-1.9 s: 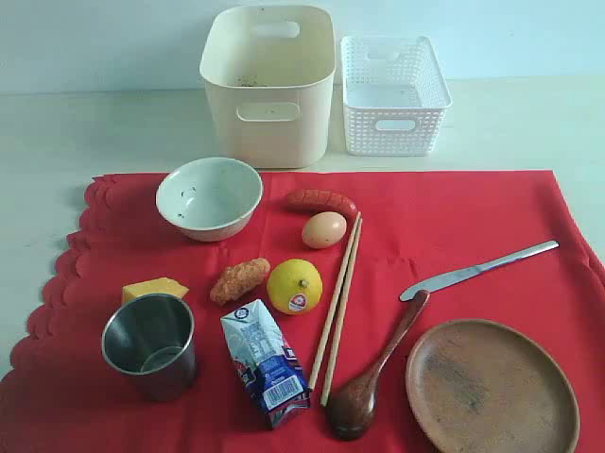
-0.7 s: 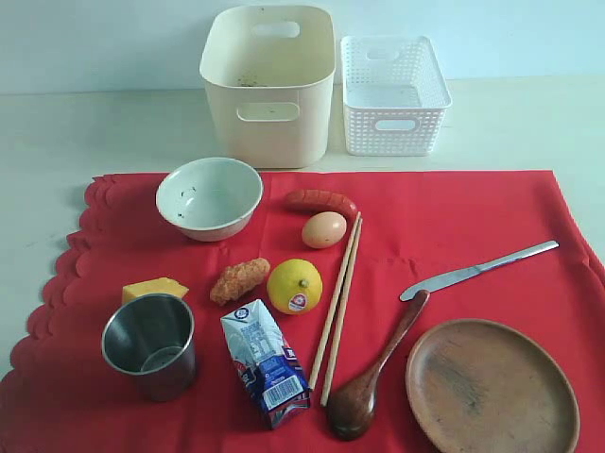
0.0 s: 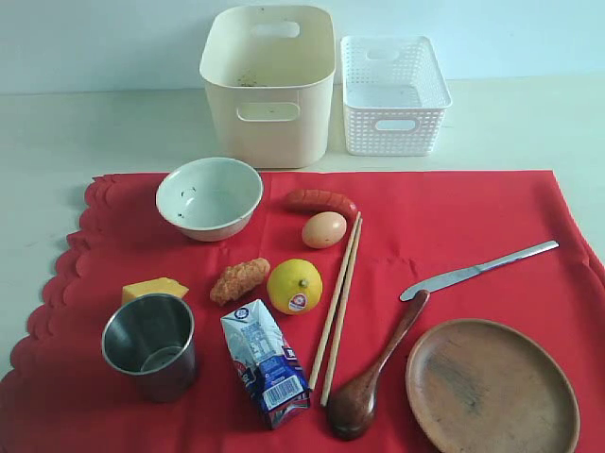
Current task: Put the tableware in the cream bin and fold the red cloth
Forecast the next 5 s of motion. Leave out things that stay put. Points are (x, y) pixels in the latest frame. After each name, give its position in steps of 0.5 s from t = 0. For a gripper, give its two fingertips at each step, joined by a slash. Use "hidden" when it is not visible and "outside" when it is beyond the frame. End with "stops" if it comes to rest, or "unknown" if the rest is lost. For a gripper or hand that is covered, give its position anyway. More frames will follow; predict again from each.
red sausage: (321, 202) (321, 202) (321, 202) (321, 202) (321, 202) (321, 202) (321, 202) (318, 204) (316, 205) (301, 143) (387, 15)
brown egg: (324, 229) (324, 229) (324, 229) (324, 229) (324, 229) (324, 229) (326, 230) (335, 236) (344, 242) stops
robot's right gripper: outside outside outside (469, 183)/(469, 183) (309, 190)/(310, 190) (302, 146)/(303, 146) (289, 190)/(317, 170) (297, 216)/(324, 188) (304, 215)/(319, 199) (287, 154)/(304, 136) (359, 7)/outside

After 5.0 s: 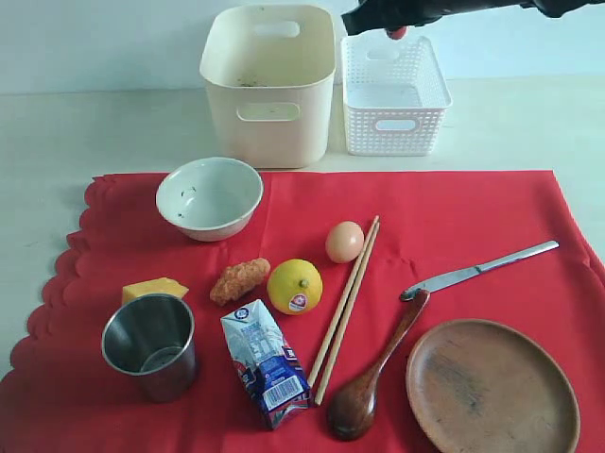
red sausage: (387, 15) (391, 53) (401, 92) (396, 112) (386, 114) hidden hidden hidden (386, 114) stops
brown egg: (344, 242) (344, 242) (344, 242) (344, 242) (344, 242) (344, 242) (344, 242) (344, 242) (344, 242) (344, 235) (342, 218)
robot's right gripper: (359, 7)/outside (378, 58)/(400, 51) (373, 57)/(408, 46) (376, 20)/(413, 3) (355, 75)/(393, 61) (321, 178)/(359, 161) (319, 235)/(370, 209) (313, 252)/(362, 228) (318, 255)/(355, 236) stops

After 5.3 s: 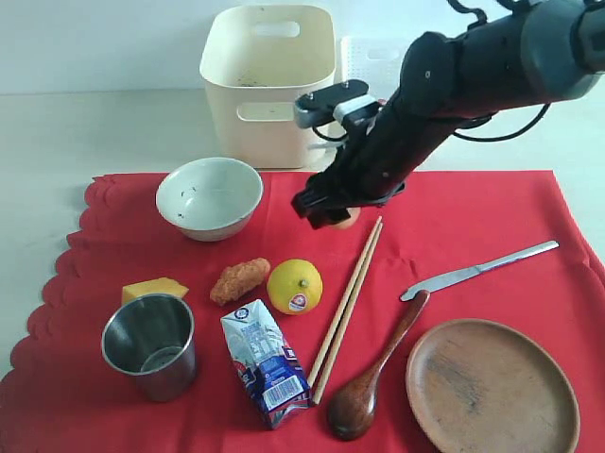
brown egg: (341, 209) (351, 97) (380, 31) (384, 49) (384, 66) (380, 85) (367, 107) (364, 111) (364, 111) (364, 111) hidden
robot's right gripper: (311, 224)/(350, 206) (304, 89)/(346, 71) (359, 39)/(401, 27) (361, 62)/(399, 53) (363, 77)/(400, 68) (361, 77)/(402, 68) (359, 77)/(408, 65) (370, 25)/(425, 10) outside (337, 83)/(385, 68) (234, 222)/(279, 183)

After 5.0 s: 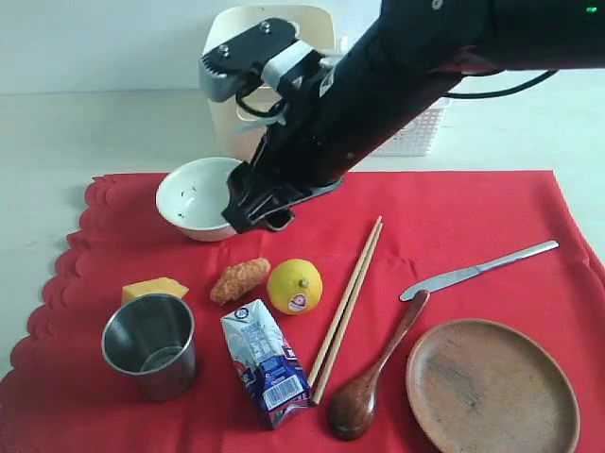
yellow lemon: (295, 287) (295, 287) (297, 283) (298, 279) (299, 278) (299, 278) hidden hidden (358, 45) (392, 31) (395, 34)
robot's right gripper: (234, 222)/(279, 183) (273, 307)/(310, 256) (279, 309)/(306, 268) (278, 306)/(304, 266) (277, 305)/(304, 266) (277, 305)/(305, 267) (266, 265)/(296, 225) (258, 156)/(294, 113) (329, 55)/(373, 22) (367, 45)/(412, 25) (365, 40)/(406, 29)

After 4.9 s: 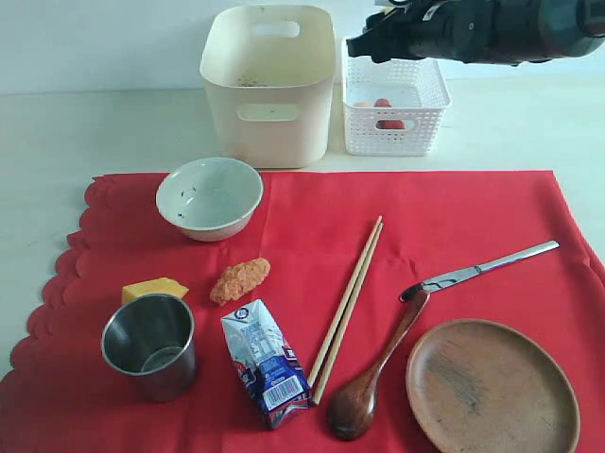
yellow lemon: (394, 30) (397, 49) (392, 77) (387, 106) (384, 123) (384, 123) (384, 123) (384, 123) hidden hidden hidden
robot's right gripper: (366, 37)/(407, 25) (370, 61)/(409, 50) (370, 64)/(409, 53) (366, 57)/(414, 43) (383, 25)/(425, 11) outside (334, 88)/(334, 88) (250, 173)/(250, 172) (221, 252)/(237, 235) (221, 292)/(251, 253) (219, 293)/(246, 253)

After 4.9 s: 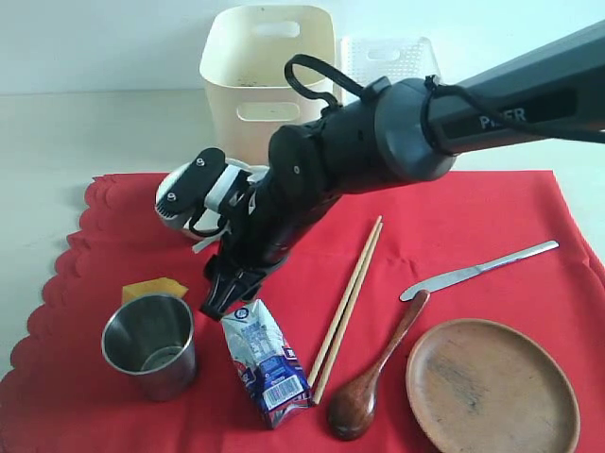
fried chicken piece: hidden (232, 272) (238, 271) (245, 270) hidden (252, 276) (256, 268) hidden hidden hidden hidden
blue and white milk carton: (266, 362) (257, 353) (258, 354) (260, 355) (260, 359) (265, 366) stops
robot's right gripper: (221, 294)/(247, 254) (221, 294)/(244, 255) (246, 277)/(249, 270) (226, 247)/(230, 238) (222, 293)/(245, 240) (225, 292)/(243, 253) (226, 285)/(243, 247) (203, 215)/(224, 174) (267, 107)/(295, 73) (350, 16)/outside (361, 29)/(395, 14)

